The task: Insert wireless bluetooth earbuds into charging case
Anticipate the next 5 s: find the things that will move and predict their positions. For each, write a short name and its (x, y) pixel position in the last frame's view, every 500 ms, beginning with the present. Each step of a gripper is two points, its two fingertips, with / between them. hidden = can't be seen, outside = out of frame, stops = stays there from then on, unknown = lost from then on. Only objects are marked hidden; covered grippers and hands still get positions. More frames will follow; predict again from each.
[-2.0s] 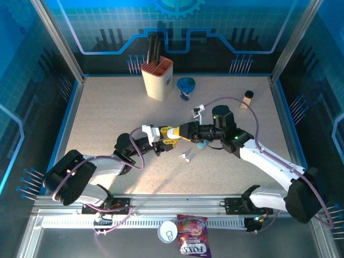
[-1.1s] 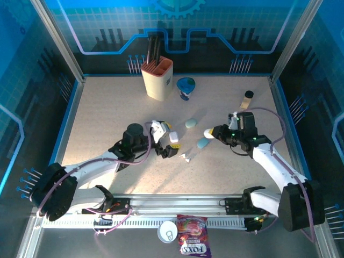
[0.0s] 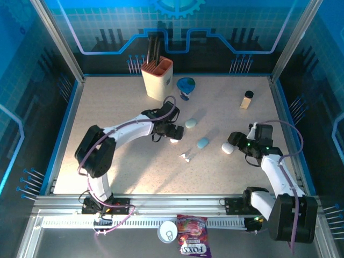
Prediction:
white rectangular charging case: (174, 137) (174, 137) (174, 137) (175, 138) (176, 137) (178, 134) (181, 126) (181, 126) (181, 125) (184, 125) (188, 130)
robot's left gripper: (161, 129)/(179, 134) (168, 132)/(181, 131) (169, 135)/(178, 134) (171, 136)/(181, 134) (173, 135)/(180, 134) (176, 131)/(184, 128) (177, 125)/(184, 120) (178, 123)/(185, 119) (176, 124)/(183, 119) (166, 119)/(181, 111) (163, 122)/(173, 137)
robot's right gripper: (233, 137)/(243, 143) (232, 137)/(242, 143) (232, 137)/(241, 143) (232, 135)/(242, 141) (232, 133)/(242, 139) (215, 129)/(224, 130) (193, 131)/(202, 130) (184, 124)/(190, 125) (185, 125)/(187, 125) (190, 125)/(192, 125) (196, 131)/(197, 130)

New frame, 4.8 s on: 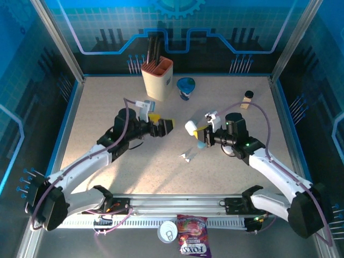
white rectangular charging case: (191, 128) (185, 134) (175, 141) (174, 141) (174, 139) (173, 136) (171, 133) (170, 131) stops
robot's left gripper: (161, 116)/(174, 121) (169, 130)/(173, 148) (173, 137)/(173, 148) (173, 139)/(173, 148) (173, 139)/(173, 143) (171, 140)/(172, 144) (169, 133)/(170, 136) stops
robot's right gripper: (197, 129)/(198, 128) (193, 134)/(193, 132) (183, 139)/(183, 138) (181, 139)/(182, 137) (180, 137)/(183, 129) (188, 121)/(195, 115) (193, 132)/(200, 132) (187, 151)/(193, 152) (183, 150)/(188, 151) stops

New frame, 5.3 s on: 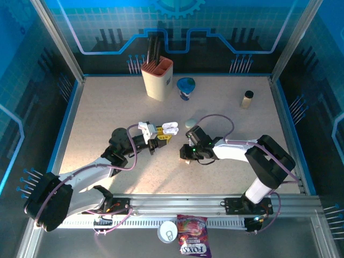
white wireless earbud: hidden (184, 140) (183, 134) hidden hidden (173, 134) (173, 134) (173, 135) stops
robot's left gripper: (170, 131)/(171, 134) (170, 133)/(171, 136) (172, 135)/(174, 138) (174, 137)/(175, 140) (174, 136)/(176, 139) (174, 137)/(175, 140) (172, 134)/(173, 137) (171, 137)/(172, 140) (169, 138)/(170, 141) stops
robot's right gripper: (182, 152)/(186, 152) (183, 145)/(185, 145) (192, 126)/(194, 126) (178, 124)/(180, 123) (174, 127)/(176, 125) (173, 131)/(178, 127) (190, 127)/(200, 123) (191, 151)/(199, 150) (182, 153)/(190, 153) (179, 165)/(187, 163) (181, 170)/(185, 169)

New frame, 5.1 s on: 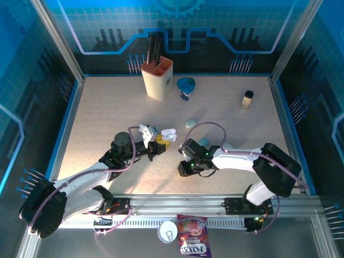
white rectangular charging case: (169, 135) (169, 135) (169, 136) (170, 136) (170, 136) (171, 136) (171, 136) (170, 136) (170, 136) (173, 134) (177, 134)
white wireless earbud: (171, 137) (171, 137) (171, 137) (172, 138) (173, 138) (173, 138) (173, 138) (173, 138) (173, 138) (175, 135) (180, 136)
white wireless earbud: hidden hidden hidden hidden hidden hidden hidden (195, 168) (193, 166) (191, 146) (186, 134)
robot's left gripper: (168, 138)/(170, 141) (169, 138)/(170, 141) (169, 139)/(170, 142) (170, 139)/(171, 142) (170, 139)/(172, 142) (170, 139)/(172, 142) (171, 140)/(172, 143) (170, 140)/(172, 142) (170, 139)/(172, 142) (172, 137)/(174, 140) (178, 138)/(180, 140)
robot's right gripper: (181, 169)/(185, 168) (186, 161)/(190, 161) (195, 159)/(200, 157) (190, 159)/(199, 157) (192, 159)/(202, 157) (190, 164)/(200, 163) (194, 161)/(201, 161) (192, 161)/(197, 161) (193, 161)/(195, 161) (194, 142)/(196, 142) (192, 128)/(193, 127)

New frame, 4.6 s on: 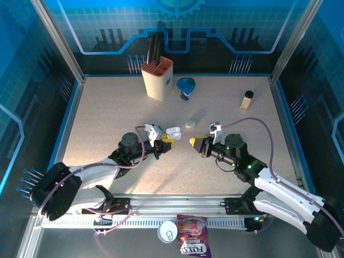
white rectangular charging case: (174, 133) (178, 134) (179, 133) (179, 132) (179, 131) (179, 131) (179, 131) (180, 132) stops
white wireless earbud: (176, 135) (181, 136) (181, 135) (181, 134) (181, 132) (181, 132) (181, 133) (182, 133) (183, 134) hidden hidden
white wireless earbud: (191, 141) (184, 133) (183, 132) (183, 131) (183, 131) (183, 132) (182, 133) (182, 133) (183, 133) (181, 134) (180, 135)
robot's left gripper: (173, 137)/(175, 139) (179, 138)/(181, 141) (180, 137)/(182, 140) (180, 135)/(181, 138) (180, 134)/(181, 137) (180, 135)/(181, 137) (180, 135)/(182, 138) stops
robot's right gripper: (194, 135)/(196, 135) (189, 127)/(191, 126) (187, 126)/(189, 125) (188, 125)/(189, 124) (188, 125)/(190, 125) (188, 127)/(190, 126) (187, 128)/(189, 127) (189, 126)/(191, 126) (189, 127)/(191, 126) (186, 127)/(192, 126) (185, 127)/(194, 124)

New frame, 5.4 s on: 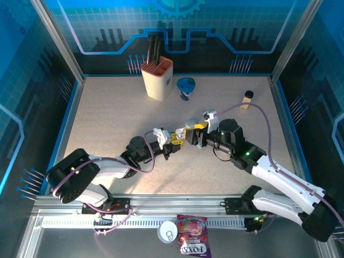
white rectangular charging case: (182, 134) (182, 137) (182, 137) (181, 138) (179, 140) (179, 142) (178, 144) (179, 146) (180, 147) (182, 145) (183, 145)
robot's left gripper: (183, 137)/(185, 139) (182, 139)/(183, 142) (181, 139)/(182, 142) (179, 139)/(181, 143) (179, 141)/(180, 144) (177, 140)/(178, 144) (176, 144)/(177, 148) (177, 149)/(178, 153) (178, 149)/(178, 153) (174, 136)/(180, 156) (163, 141)/(172, 160)
robot's right gripper: (187, 126)/(197, 123) (185, 127)/(197, 125) (189, 134)/(201, 132) (195, 135)/(206, 131) (180, 126)/(191, 123) (184, 136)/(195, 130) (192, 147)/(197, 134) (183, 148)/(183, 139) (183, 146)/(183, 145) (187, 139)/(187, 138) (186, 147)/(187, 146)

